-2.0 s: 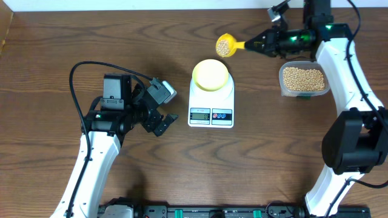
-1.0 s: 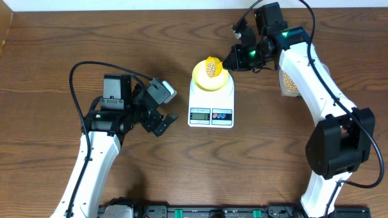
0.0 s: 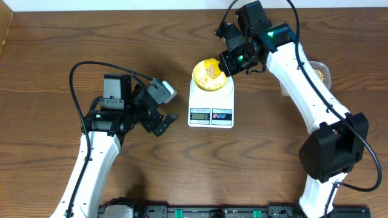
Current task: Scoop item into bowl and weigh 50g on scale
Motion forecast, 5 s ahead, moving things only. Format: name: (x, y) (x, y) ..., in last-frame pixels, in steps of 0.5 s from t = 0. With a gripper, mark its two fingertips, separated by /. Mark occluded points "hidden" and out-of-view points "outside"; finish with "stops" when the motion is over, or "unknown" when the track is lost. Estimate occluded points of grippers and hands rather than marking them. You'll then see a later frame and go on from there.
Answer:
yellow plastic scoop: (213, 68) (212, 68) (212, 67) (212, 65) (209, 68) (210, 67) (237, 62) (276, 65) (321, 74) (309, 80) (302, 80)
robot's right gripper: (221, 67)/(221, 67) (218, 69)/(218, 69) (219, 67)/(219, 67) (219, 65)/(219, 65) (215, 69)/(215, 69) (217, 68)/(217, 68) (230, 59)/(230, 59) (302, 68)/(302, 68) (328, 69)/(328, 69) (316, 76)/(316, 76) (304, 86)/(304, 86)

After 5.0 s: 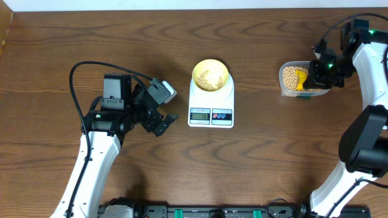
yellow plastic scoop: (302, 80) (308, 79) (308, 75) (293, 67) (261, 60) (229, 52) (212, 68) (215, 68) (209, 68) (210, 64) (214, 58)
robot's right gripper: (304, 86)/(304, 86) (314, 84)/(314, 84) (317, 82)/(317, 82) (313, 71)/(313, 71) (278, 60)/(278, 60) (242, 59)/(242, 59) (223, 74)/(223, 74) (224, 74)/(224, 74) (218, 75)/(218, 75) (219, 75)/(219, 75) (219, 71)/(219, 71)

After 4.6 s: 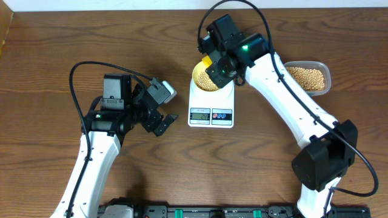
yellow plastic scoop: (210, 64) (214, 56) (233, 51) (295, 53) (314, 58) (306, 65) (297, 72) (292, 75) (298, 75) (306, 72) (301, 64)
robot's right gripper: (219, 73)/(219, 73) (219, 70)/(219, 70) (239, 57)/(239, 57) (307, 60)/(307, 60) (321, 64)/(321, 64) (308, 75)/(308, 75) (298, 76)/(298, 76) (291, 79)/(291, 79) (303, 79)/(303, 79) (317, 76)/(317, 76) (318, 68)/(318, 68)

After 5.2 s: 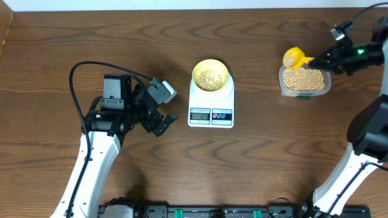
yellow plastic scoop: (296, 59) (267, 62) (239, 65) (215, 68) (213, 67) (212, 69) (211, 70) (212, 66) stops
robot's right gripper: (308, 65)/(308, 65) (266, 59)/(266, 59) (241, 65)/(241, 65) (229, 72)/(229, 72) (223, 70)/(223, 70) (220, 73)/(220, 73) (221, 74)/(221, 74) (222, 69)/(222, 69) (220, 72)/(220, 72) stops

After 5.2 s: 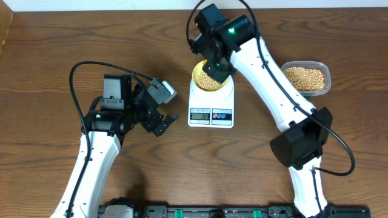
yellow plastic scoop: (210, 65) (247, 56) (301, 56) (305, 78) (294, 78) (297, 76) (300, 75) (291, 72) (263, 68) (236, 64) (221, 63)
robot's right gripper: (220, 71)/(220, 71) (261, 61)/(261, 61) (308, 59)/(308, 59) (309, 79)/(309, 79) (298, 84)/(298, 84) (303, 84)/(303, 84) (312, 82)/(312, 82) (311, 73)/(311, 73) (283, 60)/(283, 60) (244, 66)/(244, 66) (227, 75)/(227, 75)

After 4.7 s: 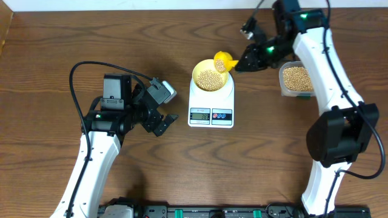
yellow plastic scoop: (225, 62) (219, 64) (214, 66) (210, 69) (208, 70) (208, 70) (208, 70) (209, 69) (208, 70) (207, 69) (209, 65)
robot's right gripper: (236, 69)/(236, 69) (225, 73)/(225, 73) (223, 74)/(223, 74) (221, 75)/(221, 75) stops

